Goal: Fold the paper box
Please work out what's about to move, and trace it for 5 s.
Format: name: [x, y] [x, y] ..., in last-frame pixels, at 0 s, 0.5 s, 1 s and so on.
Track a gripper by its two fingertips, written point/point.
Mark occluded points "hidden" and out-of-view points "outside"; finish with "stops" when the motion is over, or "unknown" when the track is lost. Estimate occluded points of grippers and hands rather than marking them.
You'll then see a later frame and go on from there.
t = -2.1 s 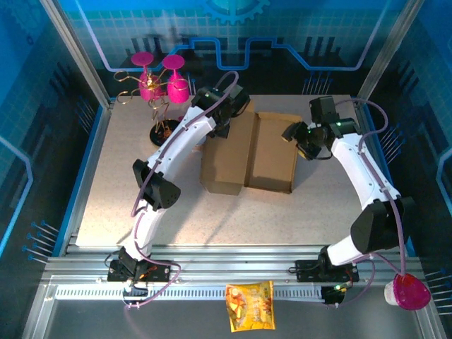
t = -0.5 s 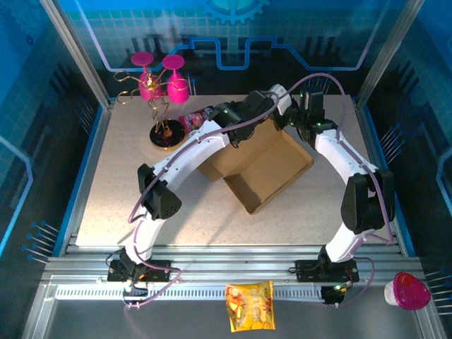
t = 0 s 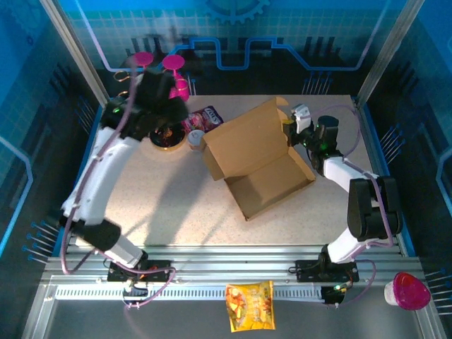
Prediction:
brown cardboard box: [256, 156] [254, 148] [254, 147] [254, 147] [256, 142] [255, 139] [256, 142] [255, 147] [255, 157] [255, 165] [257, 159]
robot's left gripper: [169, 115]/[184, 110] [190, 158]/[203, 150] [196, 143]/[210, 140] [205, 138]/[211, 137] [214, 131]/[214, 131] [214, 121]/[215, 121] [217, 129]/[217, 129] [218, 137]/[218, 137] [221, 139]/[221, 139] stops
robot's right gripper: [283, 121]/[283, 121] [289, 118]/[290, 118] [289, 119]/[289, 119] [289, 120]/[289, 120] [291, 117]/[291, 117] [282, 120]/[287, 119] [281, 120]/[290, 121] [282, 129]/[291, 132] [282, 142]/[294, 148] [281, 157]/[293, 166] [272, 165]/[287, 176]

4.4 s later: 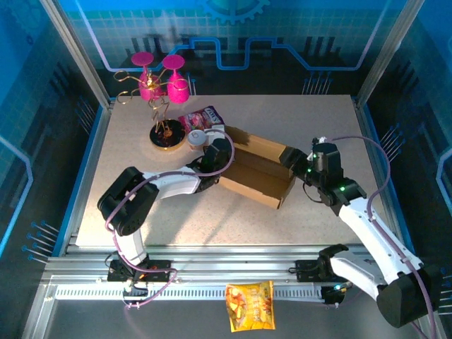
brown cardboard box: [255, 167] [257, 160] [259, 154] [261, 149] [261, 149] [262, 148] [260, 148] [258, 151] [256, 156] [255, 158] [255, 159]
robot's left gripper: [224, 141]/[225, 141] [223, 140]/[223, 140] [222, 138]/[222, 138] [222, 138]/[222, 138] [221, 138]/[222, 138] [221, 138]/[222, 138] [208, 149]/[224, 144] [189, 155]/[200, 145] [195, 156]/[205, 146] [208, 171]/[218, 162] [216, 170]/[224, 163]
robot's right gripper: [283, 154]/[295, 162] [272, 166]/[287, 177] [276, 147]/[287, 161] [267, 123]/[273, 141] [263, 119]/[266, 131] [267, 120]/[267, 122] [266, 125]/[266, 126] [267, 132]/[267, 133] [268, 152]/[268, 152] [271, 171]/[275, 181] [283, 150]/[290, 161]

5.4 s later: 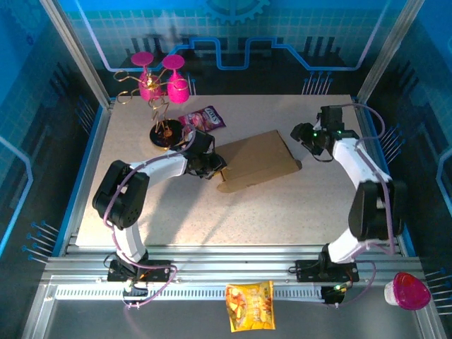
brown cardboard box: [255, 160] [255, 161] [251, 163] [246, 165] [244, 164] [244, 164] [244, 168] [244, 171] stops
robot's left gripper: [218, 172]/[223, 168] [219, 171]/[221, 170] [218, 172]/[218, 172] [209, 173]/[209, 173] [206, 174]/[207, 173] [205, 173]/[206, 173] [189, 164]/[199, 156] [190, 174]/[197, 162] [200, 185]/[203, 168] [208, 183]/[207, 166] [211, 182]/[209, 165]
robot's right gripper: [293, 135]/[303, 144] [282, 146]/[293, 152] [284, 145]/[296, 151] [277, 139]/[288, 145] [271, 150]/[281, 157] [263, 152]/[270, 159] [261, 156]/[266, 164] [265, 161]/[269, 172] [268, 166]/[272, 178] stops

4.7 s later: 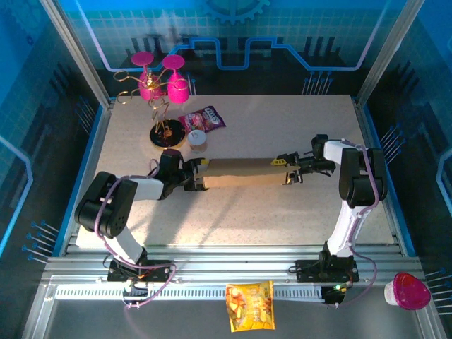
brown cardboard box: [246, 172] [247, 172] [248, 172] [250, 172] [237, 162] [224, 159] [217, 155] stops
robot's left gripper: [210, 182]/[208, 165] [212, 181]/[210, 162] [218, 182]/[217, 163] [220, 179]/[220, 166] [208, 175]/[207, 162] [197, 173]/[195, 161] [192, 170]/[190, 159] stops
robot's right gripper: [271, 166]/[274, 178] [272, 166]/[275, 178] [273, 166]/[275, 178] [276, 160]/[281, 179] [287, 147]/[296, 164] [272, 135]/[282, 134] [264, 139]/[271, 134] [260, 138]/[264, 135] [260, 136]/[260, 136] stops

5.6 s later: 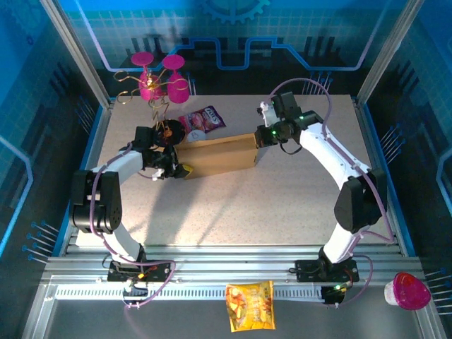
robot's left gripper: [192, 169]/[190, 158] [187, 170]/[184, 153] [181, 170]/[179, 149] [171, 174]/[171, 153] [159, 169]/[162, 150] [167, 159]/[171, 148] [168, 161]/[171, 152] [170, 164]/[172, 157] [170, 162]/[173, 151] [173, 164]/[175, 155] [174, 165]/[175, 160]

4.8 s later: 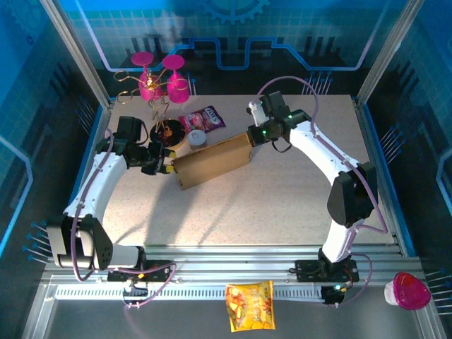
robot's left gripper: [174, 166]/[176, 159] [174, 165]/[175, 160] [167, 165]/[172, 154] [179, 176]/[182, 160] [181, 176]/[181, 158] [185, 176]/[182, 155] [187, 174]/[184, 157] [185, 170]/[182, 157] stops
robot's right gripper: [250, 138]/[250, 138] [250, 138]/[251, 138] [250, 138]/[250, 138] [250, 138]/[250, 138] [251, 137]/[252, 137] [250, 137]/[250, 137] [250, 138]/[250, 138] [248, 141]/[255, 138] [250, 130]/[260, 133] [249, 135]/[256, 148] [248, 125]/[252, 142]

